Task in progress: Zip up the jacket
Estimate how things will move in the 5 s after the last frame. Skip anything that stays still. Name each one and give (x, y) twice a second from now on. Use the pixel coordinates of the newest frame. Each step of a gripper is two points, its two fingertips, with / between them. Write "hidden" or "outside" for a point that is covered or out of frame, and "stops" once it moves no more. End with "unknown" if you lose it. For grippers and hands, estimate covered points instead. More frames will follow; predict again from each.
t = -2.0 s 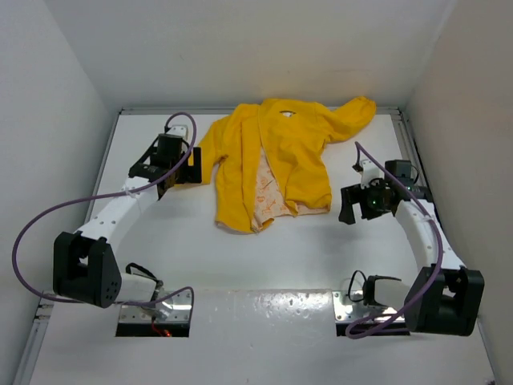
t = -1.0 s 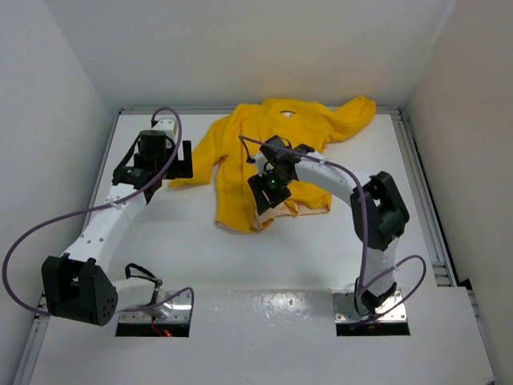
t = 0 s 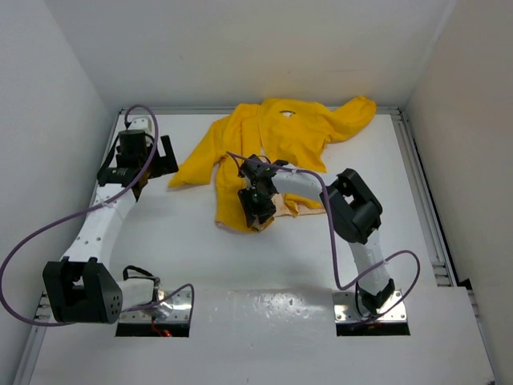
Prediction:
robot's left gripper: (144, 169)/(173, 162) (142, 171)/(171, 164) (154, 174)/(180, 171) (202, 197)/(215, 200) (220, 194)/(227, 197) (233, 202)/(237, 206) (238, 206)/(239, 209) (239, 206)/(241, 208) (242, 206)/(242, 206) (234, 200)/(235, 200) (224, 191)/(224, 191)
robot's right gripper: (250, 224)/(261, 221) (251, 217)/(255, 216) (250, 215)/(250, 215) (244, 178)/(244, 179) (240, 190)/(240, 190) (238, 194)/(238, 194) (238, 194)/(238, 194) (238, 194)/(238, 194) (239, 195)/(237, 197) (284, 164)/(292, 157) (301, 219)/(310, 209)

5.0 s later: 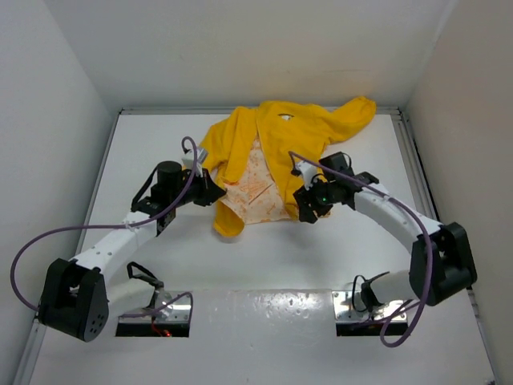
yellow jacket: (274, 160) (274, 160) (275, 161) (276, 162) (276, 162) (276, 163) (276, 163) (276, 164) (275, 165) (278, 165) (282, 169)
robot's left gripper: (224, 191)/(224, 191) (220, 192)/(220, 192) (219, 192)/(219, 192) (219, 190)/(219, 190) (219, 192)/(219, 192) (218, 191)/(218, 191) (217, 191)/(217, 191) (215, 192)/(216, 193) (215, 193)/(215, 193) (210, 195)/(210, 195) (214, 191)/(214, 191)
robot's right gripper: (301, 219)/(310, 209) (287, 211)/(293, 203) (294, 198)/(299, 193) (320, 201)/(320, 201) (318, 220)/(327, 214) (288, 205)/(299, 195) (298, 217)/(309, 208) (301, 226)/(311, 217) (304, 223)/(304, 223) (332, 206)/(332, 206) (338, 199)/(338, 199)

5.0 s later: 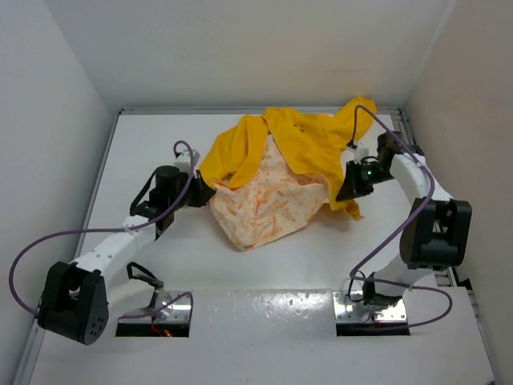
yellow jacket: (282, 169) (281, 170) (281, 170) (281, 168) (284, 170) (283, 172) (280, 174) (280, 178) (281, 182) stops
robot's left gripper: (214, 191)/(215, 191) (282, 201)/(283, 201) (287, 214)/(287, 214) (283, 209)/(283, 209) (282, 209)/(283, 208) (263, 190)/(264, 190) (257, 205)/(257, 205) (244, 201)/(244, 201) stops
robot's right gripper: (338, 199)/(338, 199) (317, 213)/(317, 213) (321, 204)/(322, 204) (339, 189)/(339, 190) (355, 177)/(355, 177) (326, 184)/(326, 184) (304, 208)/(304, 208) (327, 239)/(327, 239) (327, 236)/(327, 235) (320, 246)/(326, 237) (326, 253)/(332, 244)

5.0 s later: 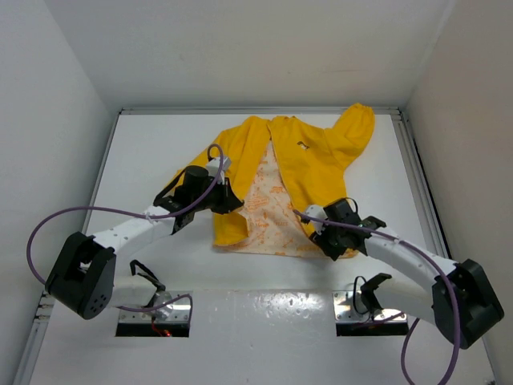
robot's left gripper: (241, 203)/(241, 203) (241, 203)/(241, 203) (241, 203)/(242, 203) (244, 204)/(244, 204) (250, 209)/(250, 209) (258, 195)/(258, 195) (257, 200)/(257, 200) (254, 197)/(254, 197) stops
robot's right gripper: (326, 253)/(332, 245) (328, 252)/(333, 246) (330, 250)/(334, 246) (328, 245)/(328, 245) (304, 207)/(304, 207) (285, 200)/(285, 200) (275, 193)/(275, 193) (272, 190)/(272, 190) (269, 186)/(269, 186) (266, 189)/(266, 189) (266, 189)/(266, 189)

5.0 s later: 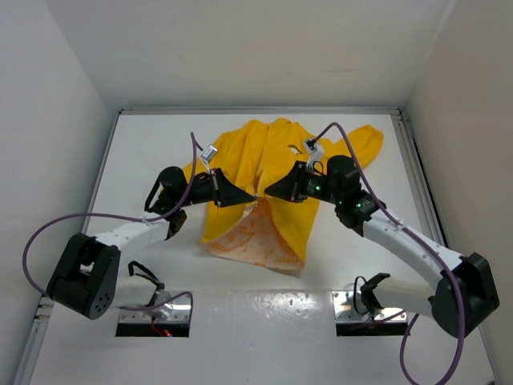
yellow jacket: (272, 186) (272, 186) (272, 186) (272, 186) (272, 186) (272, 187) (272, 188) (273, 189) (273, 192) (274, 194) (275, 197)
robot's left gripper: (253, 197)/(253, 197) (253, 196)/(253, 196) (253, 196)/(253, 196) (252, 195)/(252, 195) (251, 193)/(251, 193) (252, 192)/(252, 192) (254, 192)/(254, 192) (257, 201)/(257, 201) (260, 211)/(260, 211) (262, 215)/(262, 215) (264, 219)/(265, 219)
robot's right gripper: (266, 189)/(266, 189) (266, 193)/(266, 193) (267, 184)/(267, 184) (267, 185)/(267, 185) (266, 187)/(266, 187) (264, 192)/(264, 192) (264, 197)/(264, 197) (266, 206)/(266, 206) (268, 216)/(268, 216) (270, 223)/(270, 223) (272, 229)/(272, 228)

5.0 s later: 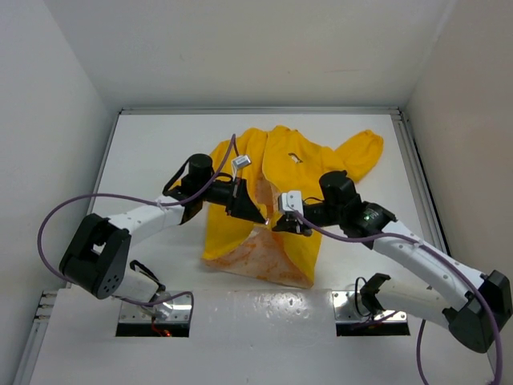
robot's left gripper: (264, 219)/(265, 219) (266, 213)/(266, 213) (265, 213)/(265, 213) (265, 207)/(265, 207) (265, 204)/(265, 204) (265, 203)/(265, 203) (265, 202)/(265, 202) (266, 204)/(266, 204) (267, 205)/(267, 205) stops
robot's right gripper: (272, 229)/(272, 228) (277, 231)/(283, 218) (279, 203)/(288, 207) (276, 203)/(281, 216) (274, 201)/(277, 212) (272, 205)/(273, 208) (271, 204)/(271, 204) (270, 207)/(270, 207) (271, 211)/(271, 211) (270, 217)/(270, 217) (271, 221)/(271, 221)

